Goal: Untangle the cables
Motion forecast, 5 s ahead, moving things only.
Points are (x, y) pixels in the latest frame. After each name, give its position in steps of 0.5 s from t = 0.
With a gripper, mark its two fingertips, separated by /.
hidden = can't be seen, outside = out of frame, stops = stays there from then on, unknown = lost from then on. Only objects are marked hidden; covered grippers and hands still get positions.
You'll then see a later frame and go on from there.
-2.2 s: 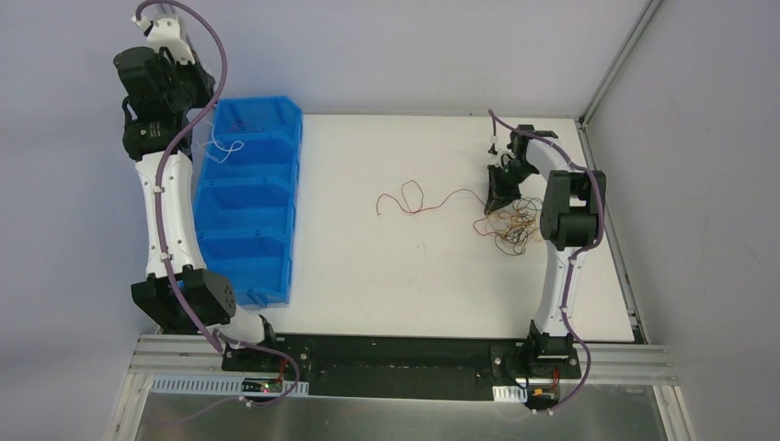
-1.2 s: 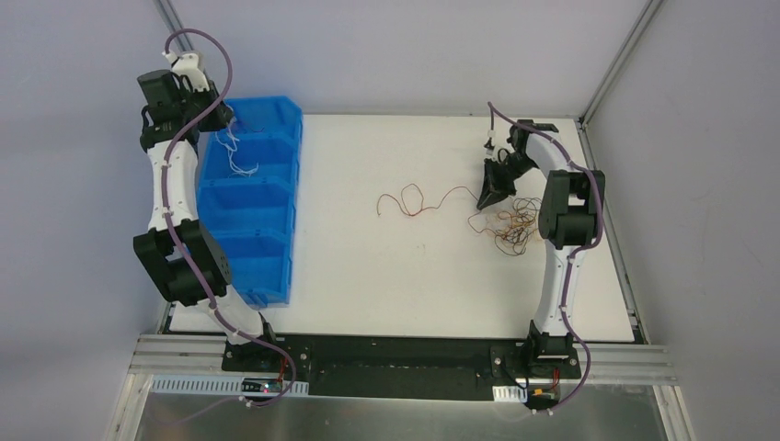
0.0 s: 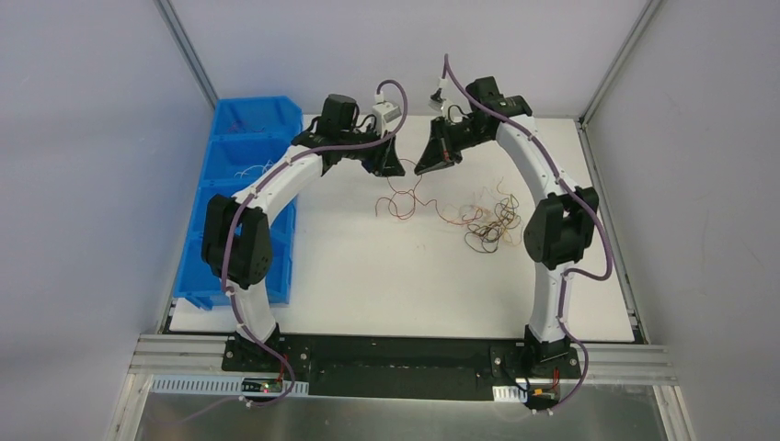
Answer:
red cable: (413, 199) (406, 170) (352, 91) (318, 79) (276, 77) (247, 84) (249, 108) (253, 119) stops
long black cable: (490, 225) (490, 224) (505, 230) (510, 230) (507, 228) (503, 228) (505, 227) (507, 227) (496, 225) (456, 220) (431, 222)
long white cable: (489, 217) (489, 218) (502, 221) (508, 224) (504, 221) (500, 219) (500, 219) (502, 218) (493, 215) (453, 212) (428, 215)
yellow-orange cable: (497, 214) (495, 219) (513, 225) (517, 227) (513, 225) (511, 223) (511, 223) (511, 223) (500, 219) (458, 215) (433, 218)
yellow-orange cable: (501, 223) (501, 226) (519, 231) (523, 233) (520, 231) (518, 230) (519, 230) (522, 231) (512, 230) (470, 226) (446, 228)
dark brown cable: (495, 222) (494, 221) (510, 223) (516, 225) (513, 225) (511, 225) (512, 225) (514, 225) (503, 221) (462, 214) (436, 215)
robot's left gripper: (401, 167)/(405, 171) (401, 127)/(402, 128) (329, 1)/(330, 2) outside outside (210, 16)/(212, 16) (209, 50)/(225, 53) (206, 78)/(244, 82) (243, 108)/(275, 109) (332, 152)/(350, 160) (402, 194)/(413, 205)
robot's right gripper: (416, 172)/(416, 172) (463, 216)/(477, 217) (495, 228)/(507, 226) (487, 220)/(498, 219) (479, 209)/(490, 209) (471, 207)/(482, 207) (471, 207)/(482, 207) (502, 204)/(523, 205) (506, 224)/(526, 223) (449, 216)/(450, 216) (433, 198)/(434, 198)

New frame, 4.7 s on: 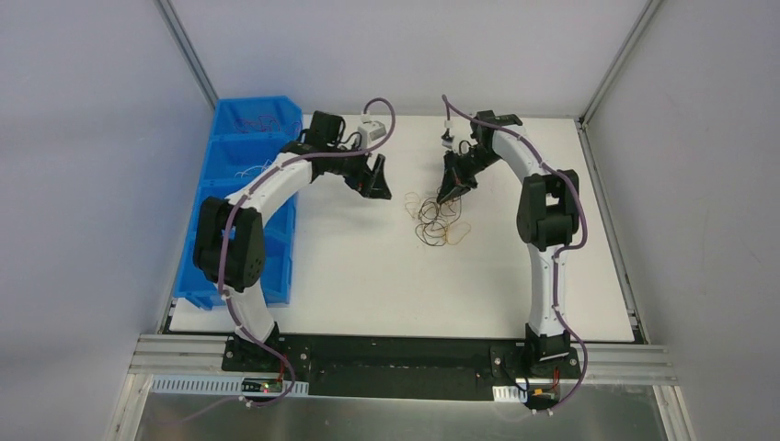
long black cable: (434, 220) (428, 224) (429, 227) (431, 216) (422, 171) (394, 94) (357, 88) (244, 57) (157, 47) (173, 100) (215, 176)
long white cable: (429, 212) (428, 217) (429, 219) (431, 216) (440, 208) (453, 205) (482, 210) (490, 211) stops
yellow-orange cable: (434, 216) (433, 220) (433, 223) (435, 220) (444, 213) (457, 210) (486, 213) (495, 215) stops
yellow-orange cable: (448, 227) (444, 229) (444, 230) (445, 227) (453, 221) (465, 218) (499, 223) (515, 227) stops
dark brown cable: (439, 213) (434, 217) (435, 219) (438, 216) (448, 210) (463, 207) (491, 214) (506, 217) stops
robot's left gripper: (377, 182)/(391, 193) (409, 193)/(419, 202) (425, 197)/(430, 203) (429, 191)/(429, 192) (412, 111)/(413, 111) outside outside outside outside (78, 13)/(81, 13) (142, 79)/(144, 79)
robot's right gripper: (438, 202)/(439, 202) (433, 207)/(433, 207) (433, 206)/(433, 206) (433, 207)/(443, 210) (441, 210)/(449, 210) (457, 214)/(465, 213) (492, 219)/(494, 218) (507, 223)/(507, 223) stops

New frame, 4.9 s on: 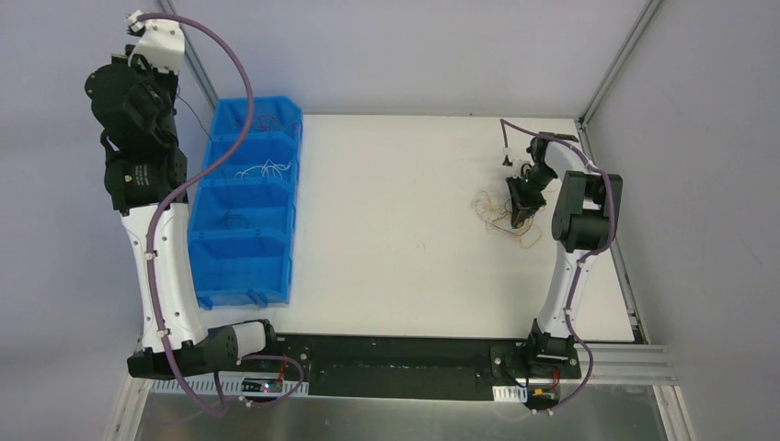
long black cable: (211, 171) (245, 213) (249, 216) stops
long white cable: (495, 212) (491, 212) (451, 209) (419, 225) (423, 227) (423, 227) (424, 225) (418, 217) (361, 208) (364, 217) (343, 190)
yellow-orange cable: (500, 216) (496, 216) (456, 212) (424, 229) (428, 230) (428, 230) (430, 230) (444, 227) (442, 220) (443, 226) (444, 213)
yellow-orange cable: (522, 229) (512, 228) (468, 220) (438, 243) (439, 244) (439, 244) (442, 243) (463, 239) (498, 234) (501, 235) (511, 233)
dark brown cable: (513, 218) (506, 218) (462, 208) (430, 231) (430, 231) (430, 231) (433, 231) (455, 227) (490, 224) (492, 225) (504, 225)
robot's left gripper: (135, 69)/(137, 69) (208, 183)/(209, 184) (242, 168)/(279, 176) (349, 189)/(370, 204) (397, 208)/(413, 216) (401, 202)/(414, 208) (410, 213)/(414, 215) (397, 196)/(397, 197) (329, 187)/(329, 187) (344, 198)/(345, 198) (303, 164)/(304, 164)
robot's right gripper: (514, 225)/(514, 225) (501, 225)/(501, 225) (463, 212)/(464, 213) (469, 210)/(478, 214) (444, 216)/(456, 219) (438, 225)/(448, 227) (445, 228)/(445, 228) (472, 229)/(472, 229) (513, 234)/(513, 234) (509, 231)/(509, 231) (534, 232)/(534, 232)

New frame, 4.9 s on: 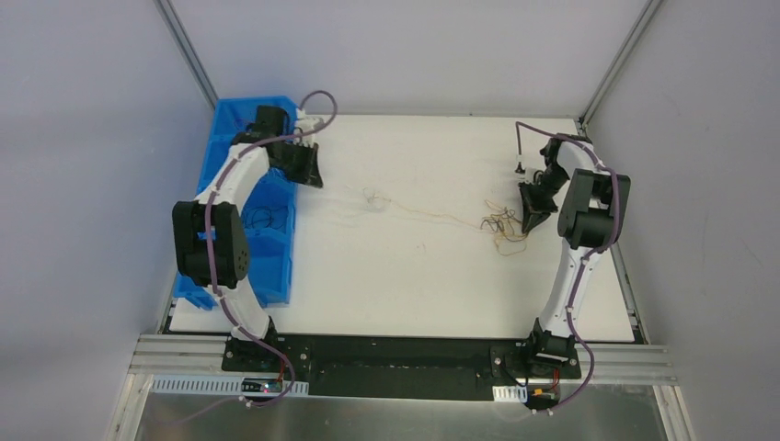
long white cable: (353, 203) (267, 101) (356, 131) (313, 132) (280, 140) (266, 161) stops
yellow-orange cable: (436, 214) (499, 206) (478, 201) (470, 205) (464, 207) (464, 207) (450, 201) (425, 196) (430, 203) (437, 207) (439, 210)
yellow-orange cable: (507, 233) (535, 236) (515, 233) (511, 233) (508, 234) (508, 235) (483, 234) (452, 221) (446, 215) stops
dark brown cable: (501, 224) (526, 228) (504, 221) (501, 223) (500, 224) (501, 225) (471, 222) (446, 204) (444, 199) (449, 197) (454, 195)
robot's left gripper: (321, 182)/(321, 182) (248, 81)/(249, 81) (342, 113)/(342, 114) (340, 115)/(340, 115) (253, 112)/(254, 113) (237, 147)/(253, 158) (303, 139)/(321, 150) (379, 184)/(392, 190) (418, 194)/(427, 204) (430, 209)/(436, 221) (428, 218)/(429, 222)
robot's right gripper: (525, 232)/(525, 232) (544, 234)/(544, 234) (502, 205)/(516, 207) (491, 200)/(505, 202) (491, 203)/(506, 205) (499, 217)/(515, 218) (478, 225)/(479, 225) (448, 207)/(449, 207) (445, 202)/(445, 202) (448, 199)/(448, 199) (454, 199)/(454, 199)

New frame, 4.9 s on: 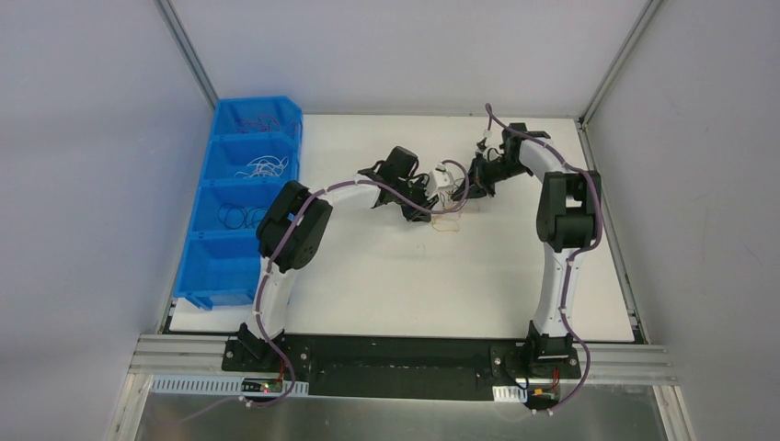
yellow-orange cable: (439, 210) (439, 211) (388, 193) (360, 50) (257, 203) (241, 245) (249, 230) (244, 233) (248, 254) (283, 253) (297, 253)
yellow-orange cable: (450, 211) (453, 212) (471, 184) (489, 195) (490, 198) (488, 202) (487, 205) stops
dark brown cable: (453, 195) (459, 196) (479, 175) (504, 198) (505, 203) (502, 207) (500, 211) stops
robot's left gripper: (430, 215)/(431, 220) (428, 222)/(429, 228) (418, 185)/(418, 186) (358, 75)/(359, 76) (275, 165)/(276, 166) (257, 251)/(258, 252) (243, 226)/(244, 227) (235, 239)/(235, 240) (229, 272)/(229, 273) (268, 257)/(268, 259) (277, 255)/(277, 256)
robot's right gripper: (453, 198)/(453, 198) (456, 199)/(456, 200) (487, 191)/(487, 192) (509, 203)/(509, 203) (507, 210)/(507, 210) (503, 215)/(503, 215) (502, 221)/(502, 221) stops

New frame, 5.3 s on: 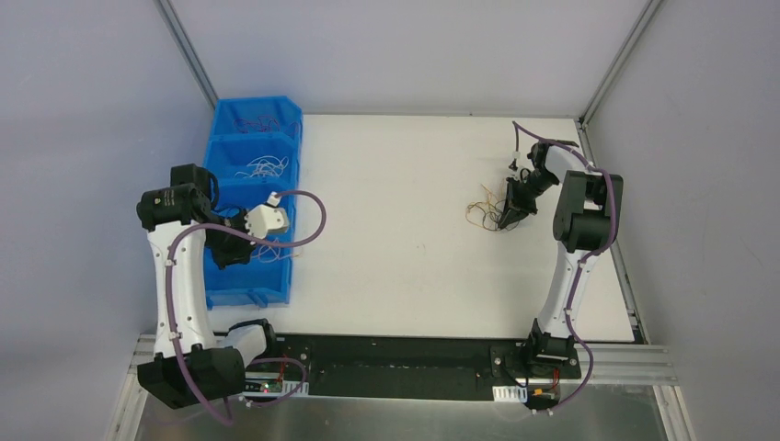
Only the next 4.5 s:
yellow-orange cable: (275, 253) (248, 273) (238, 265) (240, 266) (249, 269) stops
yellow-orange cable: (485, 207) (485, 207) (485, 207) (485, 207) (485, 207) (460, 211) (440, 221) (449, 236) (457, 243) (452, 242)
dark brown cable: (497, 214) (497, 214) (497, 214) (497, 214) (496, 214) (471, 213) (451, 217) (462, 226) (474, 233) (480, 233)
robot's left gripper: (249, 259)/(249, 260) (198, 283)/(199, 284) (197, 263)/(197, 264) (230, 268)/(231, 269) (257, 260)/(258, 261) (262, 210)/(284, 226) (369, 202)/(378, 217) (409, 209)/(418, 218) (448, 231)/(457, 233) (459, 234)/(462, 233)
robot's right gripper: (500, 226)/(500, 226) (500, 224)/(500, 224) (499, 223)/(500, 223) (500, 221)/(500, 221) (499, 221)/(500, 221) (478, 218)/(478, 218) (446, 215)/(446, 215) (461, 224)/(461, 224) (477, 234)/(477, 234) (477, 240)/(477, 240)

